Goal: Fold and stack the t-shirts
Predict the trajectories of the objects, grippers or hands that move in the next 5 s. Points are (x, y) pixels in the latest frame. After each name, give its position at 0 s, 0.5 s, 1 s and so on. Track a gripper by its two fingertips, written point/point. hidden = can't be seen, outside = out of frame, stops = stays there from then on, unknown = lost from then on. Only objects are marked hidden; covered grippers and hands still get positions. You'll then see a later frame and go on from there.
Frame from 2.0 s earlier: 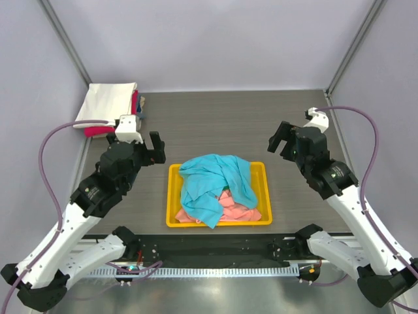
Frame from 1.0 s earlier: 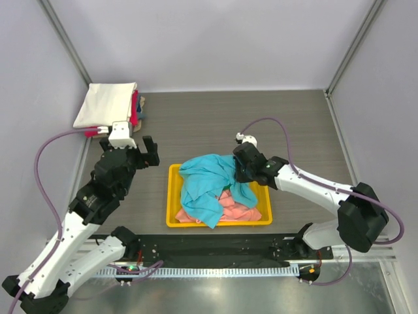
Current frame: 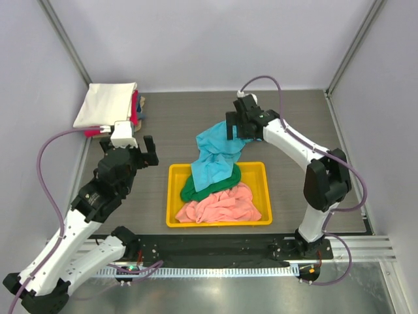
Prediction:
turquoise t-shirt: (217, 154) (225, 144) (235, 131) (242, 120) stops
yellow plastic bin: (219, 194) (219, 194) (219, 194) (219, 194) (219, 194) (216, 194) (182, 195) (127, 197) (97, 198) stops
green t-shirt: (210, 182) (210, 182) (210, 182) (210, 182) (210, 182) (210, 182) (179, 182) (128, 184) (102, 184) stops
salmon pink t-shirt: (221, 206) (221, 206) (221, 206) (221, 206) (221, 206) (220, 206) (189, 207) (135, 208) (105, 210) stops
robot's left gripper: (127, 145)/(154, 144) (127, 146)/(153, 144) (125, 146)/(152, 144) (124, 145)/(151, 143) (125, 145)/(151, 143) (125, 145)/(151, 143) (124, 145)/(150, 143) (117, 146)/(144, 142) (111, 146)/(139, 141) (110, 146)/(138, 141) (123, 146)/(148, 143)
robot's right gripper: (231, 135)/(252, 133) (214, 152)/(234, 151) (217, 123)/(234, 127) (235, 110)/(251, 115) (251, 120)/(271, 125) (251, 193)/(266, 196) (230, 198)/(233, 198) (168, 198)/(171, 199) (138, 206)/(140, 207) (141, 196)/(157, 197) (212, 138)/(229, 141)

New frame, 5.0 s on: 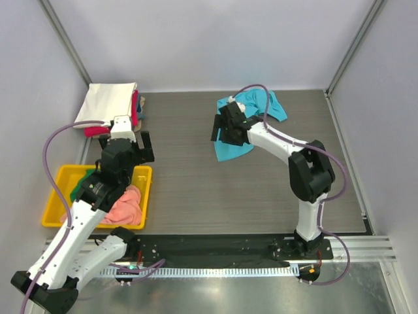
turquoise t-shirt: (242, 120) (242, 121) (230, 131) (226, 133) stops
robot's left gripper: (123, 146)/(148, 143) (120, 146)/(146, 143) (120, 148)/(146, 143) (160, 170)/(179, 164) (178, 168)/(195, 163) (191, 165)/(203, 162) (201, 164)/(201, 164) stops
robot's right gripper: (213, 140)/(229, 143) (221, 156)/(223, 156) (183, 171)/(197, 167) (240, 128)/(256, 131) (241, 132)/(254, 135) (230, 132)/(242, 135) (225, 136)/(234, 138) (224, 131)/(231, 134) (227, 133)/(227, 133) (222, 130)/(232, 133) (225, 133)/(234, 135)

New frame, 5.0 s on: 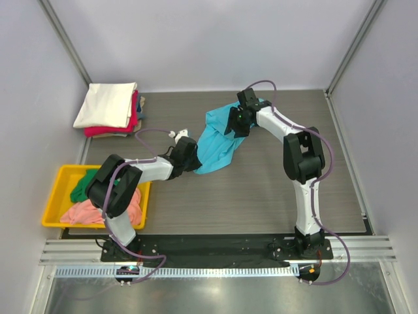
turquoise t-shirt: (226, 133) (226, 133) (228, 132) (228, 132) (228, 131) (229, 131) (230, 129) (235, 127) (239, 137) (240, 154) (233, 167)
robot's left gripper: (199, 163)/(199, 163) (200, 162)/(200, 162) (201, 161)/(201, 161) (201, 160)/(201, 160) (202, 159)/(202, 159) (201, 159)/(201, 159) (189, 163)/(189, 163) (155, 117)/(155, 117) (126, 113)/(126, 113) (150, 76)/(150, 76) (161, 130)/(175, 127)
robot's right gripper: (225, 133)/(234, 136) (227, 138)/(230, 139) (228, 139)/(234, 140) (232, 139)/(232, 139) (233, 130)/(234, 130) (241, 127)/(241, 127) (246, 118)/(246, 118) (316, 67)/(316, 67) (389, 81)/(389, 81) (361, 51)/(361, 51) (269, 99)/(288, 103)

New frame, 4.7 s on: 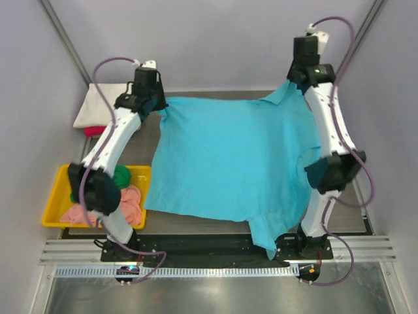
turquoise t-shirt: (233, 164) (232, 170) (232, 175) (235, 160) (237, 152) stops
robot's left gripper: (163, 102)/(163, 102) (157, 130)/(173, 124) (164, 160)/(178, 154) (172, 143)/(184, 137) (170, 122)/(183, 116) (161, 181)/(176, 176) (157, 191)/(169, 183) (161, 186)/(166, 182) (161, 185)/(161, 185) stops
robot's right gripper: (299, 73)/(299, 73) (272, 113)/(292, 118) (262, 136)/(280, 143) (266, 122)/(282, 130) (265, 108)/(281, 114) (281, 121)/(300, 130) (272, 155)/(288, 165) (271, 157)/(287, 167) (282, 167)/(297, 182) (283, 187)/(296, 205) (272, 195)/(284, 210)

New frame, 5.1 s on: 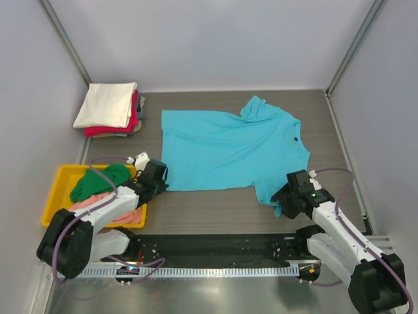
turquoise t-shirt: (238, 150) (238, 151) (234, 144) (236, 138) (236, 136) (236, 136) (236, 136) (236, 136) (234, 123) (237, 143) (240, 154)
robot's left gripper: (162, 185)/(162, 185) (161, 184)/(161, 184) (157, 165)/(157, 165) (160, 154)/(160, 154) (164, 143)/(164, 143) (150, 135)/(167, 126) (159, 163)/(173, 152) (165, 161)/(171, 155) (160, 134)/(160, 134) (163, 173)/(163, 173) (165, 180)/(165, 180)
robot's right gripper: (271, 200)/(280, 210) (279, 204)/(279, 204) (280, 169)/(280, 170) (282, 143)/(282, 143) (286, 135)/(286, 135) (291, 124)/(307, 135) (291, 162)/(301, 174) (295, 160)/(296, 161) (308, 126)/(308, 126) (307, 176)/(307, 176) (316, 182)/(317, 184)

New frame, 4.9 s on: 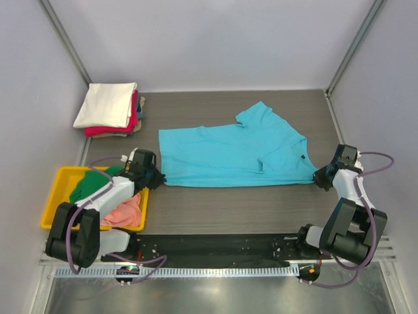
turquoise t-shirt: (240, 153) (238, 157) (238, 157) (238, 157) (238, 157) (238, 157) (238, 157) (238, 157) (238, 158) (237, 158) (235, 162)
robot's left gripper: (165, 180)/(165, 180) (154, 182)/(167, 168) (134, 172)/(152, 163) (125, 177)/(143, 169) (124, 177)/(142, 169) (124, 175)/(142, 167) (148, 141)/(161, 134) (155, 131)/(164, 126) (159, 130)/(163, 128) (161, 131)/(161, 131) (156, 137)/(156, 137)
robot's right gripper: (315, 180)/(315, 181) (316, 160)/(325, 175) (275, 91)/(289, 98) (261, 103)/(276, 106) (256, 104)/(266, 105) (261, 104)/(261, 104) (262, 102)/(262, 102) (260, 108)/(260, 108) (260, 107)/(260, 107) (263, 113)/(263, 113) (275, 132)/(275, 132)

